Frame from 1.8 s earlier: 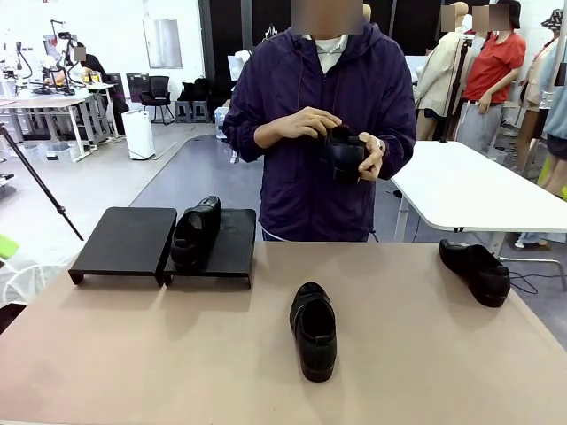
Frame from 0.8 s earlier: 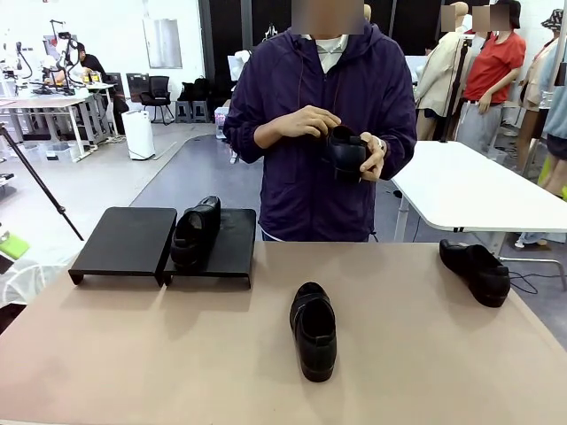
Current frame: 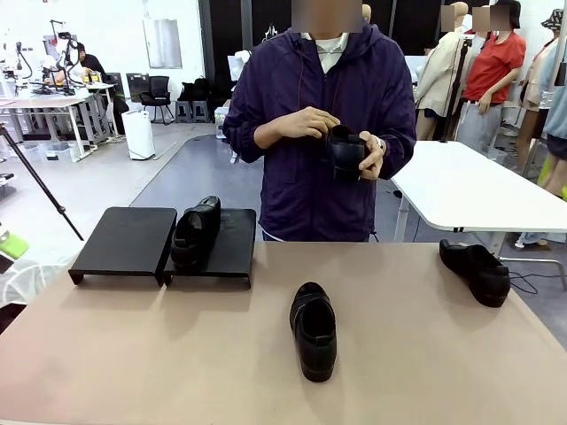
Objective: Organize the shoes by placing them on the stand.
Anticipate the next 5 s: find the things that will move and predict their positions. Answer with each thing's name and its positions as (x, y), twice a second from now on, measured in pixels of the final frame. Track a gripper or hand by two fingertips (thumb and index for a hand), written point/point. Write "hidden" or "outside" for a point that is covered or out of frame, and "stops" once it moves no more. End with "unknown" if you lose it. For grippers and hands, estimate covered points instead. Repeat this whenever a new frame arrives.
black leather shoe with buckle: (475, 273) (475, 273) (475, 273) (475, 273) (475, 273) (475, 273) (475, 273) (475, 273) (475, 273) (477, 272) (493, 267)
black leather shoe: (345, 152) (344, 152) (341, 152) (341, 153) (342, 154) (342, 155) (338, 154) (334, 154) (331, 152) (328, 151) (327, 149)
brown wooden shoe brush: (323, 125) (324, 125) (329, 125) (328, 124) (326, 127) (321, 127) (320, 126) (319, 125) (312, 118) (308, 114) (308, 114)
hand on the left: (325, 117)/(339, 122) (325, 117)/(339, 122) (326, 115)/(340, 120) (324, 114)/(339, 119) (325, 117)/(339, 123) (322, 117)/(336, 123) (318, 116)/(332, 121) (314, 114)/(328, 119) (306, 110)/(318, 113) (302, 107)/(313, 110) (302, 107)/(313, 111)
hand on the right: (360, 135)/(359, 168) (359, 134)/(358, 167) (356, 134)/(355, 167) (356, 136)/(355, 169) (357, 137)/(356, 170) (357, 138)/(356, 171) (354, 138)/(353, 171) (350, 137)/(349, 171) (347, 136)/(346, 168) (344, 135)/(344, 166) (341, 134)/(341, 165)
robot's right gripper: outside outside/(558, 270) (535, 273)/(492, 256) (492, 246)/(455, 238) (494, 247)/(457, 240) (491, 247)/(456, 241) (483, 260)/(450, 253) (481, 268)/(449, 262) (476, 269)/(458, 267) (470, 270)/(468, 270) (483, 258)/(482, 258)

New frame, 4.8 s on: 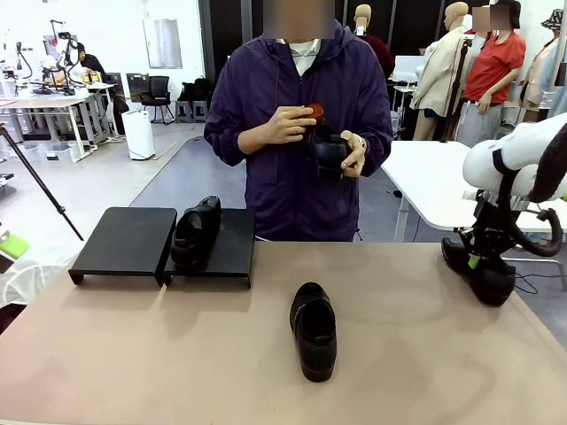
black leather shoe with buckle: (479, 271) (514, 260) (532, 276) (530, 282) hidden hidden hidden (519, 277) (400, 279) (293, 304) (274, 306)
black leather shoe: (327, 151) (326, 148) (335, 153) (357, 209) (366, 262) (372, 311) (375, 330) stops
brown wooden shoe brush: (308, 114) (308, 114) (317, 116) (325, 120) (322, 125) (318, 129) (318, 127) (318, 122) (315, 119) hidden hidden
hand on the left: (302, 107)/(313, 111) (302, 107)/(313, 111) (311, 108)/(322, 112) (319, 111)/(329, 116) (318, 115)/(327, 121) (316, 119)/(322, 126) (315, 118)/(322, 125) (313, 114)/(322, 120) (310, 111)/(320, 117) outside outside
hand on the right: (342, 135)/(342, 166) (340, 133)/(340, 164) (351, 137)/(349, 170) (373, 195)/(378, 231) (384, 254)/(392, 290) (392, 310)/(400, 346) (388, 289)/(392, 315) (376, 244)/(376, 259) outside (364, 239)/(369, 251) (365, 239)/(369, 251)
robot's right gripper: (474, 268)/(472, 267) (505, 251)/(503, 250) (526, 265)/(524, 264) (522, 273)/(520, 273) (504, 277)/(502, 276) outside outside (557, 284)/(555, 283) (388, 251)/(386, 250) (262, 282)/(260, 281) (255, 289)/(253, 289)

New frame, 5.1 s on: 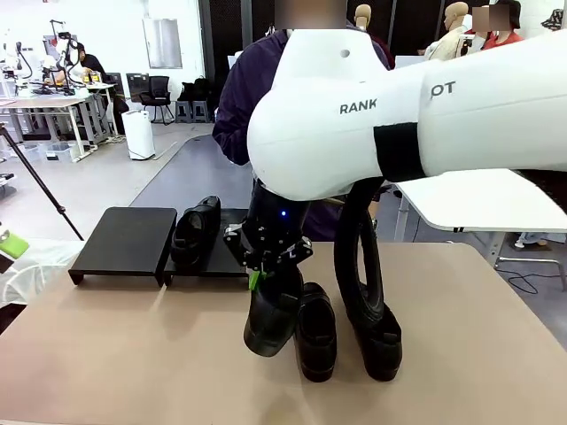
black leather shoe with buckle: (274, 305) (261, 325) (248, 346) (232, 367) stops
brown wooden shoe brush: hidden hidden hidden (339, 121) (339, 120) hidden hidden (313, 175) hidden hidden hidden
hand on the left: outside outside outside (336, 112)/(346, 120) (335, 112)/(346, 119) (328, 112)/(338, 120) (317, 145)/(329, 155) (303, 178)/(315, 189) (278, 212)/(281, 223) (258, 238)/(254, 250) (261, 238)/(256, 250)
robot's left gripper: (24, 254)/(11, 267) (24, 254)/(11, 267) (24, 254)/(11, 267) (24, 254)/(11, 267) (24, 254)/(11, 267) (23, 254)/(11, 267) (24, 254)/(11, 267) (24, 254)/(11, 267) (24, 254)/(11, 267) (24, 254)/(11, 267) (179, 301)/(141, 308)
robot's right gripper: (255, 286)/(253, 286) (245, 325)/(242, 325) (225, 345)/(224, 344) (234, 346)/(218, 344) (245, 341)/(204, 337) (329, 297)/(275, 287) (518, 298)/(483, 276) (544, 295)/(512, 273) stops

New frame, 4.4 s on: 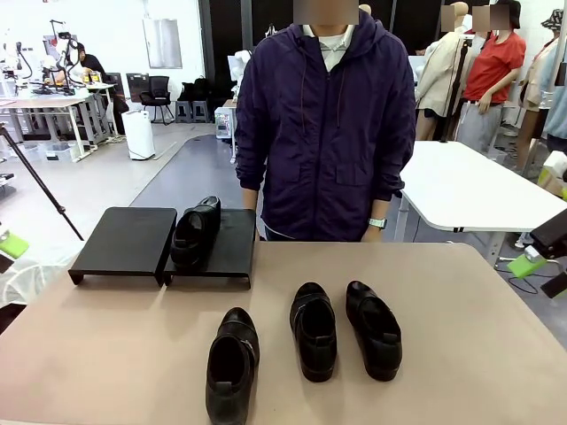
black leather shoe with buckle: (232, 367) (232, 367) (232, 367) (232, 367) (232, 367) (232, 367) (232, 367) (231, 366) (219, 326) (205, 276) (201, 242)
robot's left gripper: (24, 254)/(11, 267) (130, 284)/(97, 292) (269, 317)/(225, 332) (272, 327)/(226, 340) (222, 357)/(175, 360) (227, 368)/(179, 373) (232, 367)/(195, 370) (222, 365)/(207, 367) (223, 356)/(220, 356) (190, 323)/(187, 322) (190, 233)/(188, 233)

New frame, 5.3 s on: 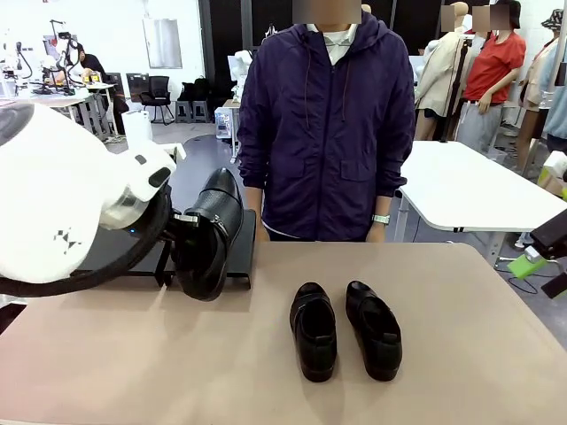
black leather shoe with buckle: (208, 235) (206, 232) (230, 205) (233, 211) (234, 217) (234, 225) (234, 229) stops
robot's left gripper: (195, 239)/(192, 239) (192, 234)/(189, 234) (222, 207)/(220, 207) (218, 213)/(216, 213) (221, 219)/(219, 219) (223, 228)/(221, 228) (227, 225)/(216, 225) (235, 222)/(207, 220) (223, 221)/(190, 219) (105, 256)/(85, 258) (54, 267)/(28, 282)

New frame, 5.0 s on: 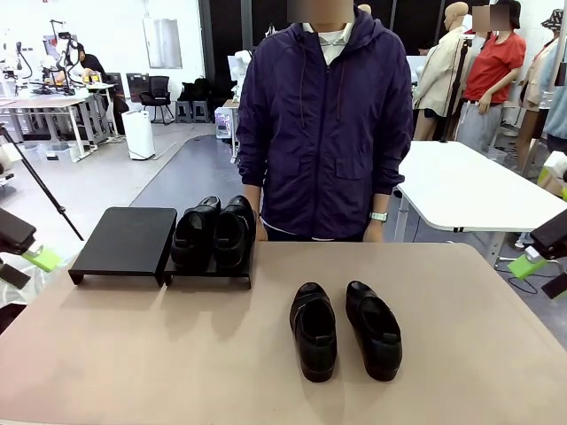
black leather shoe: (314, 331) (314, 331) (314, 331) (314, 331) (314, 331) (314, 331) (314, 331) (314, 331) (314, 331) (314, 326) (329, 305)
robot's right gripper: (546, 295)/(513, 273) (546, 295)/(513, 273) (544, 294)/(511, 273) (409, 285)/(363, 280) (349, 297)/(304, 292) (351, 307)/(307, 301) (354, 331)/(311, 323) (349, 338)/(308, 330) (339, 338)/(316, 334) (331, 336)/(328, 336) (356, 299)/(353, 298)

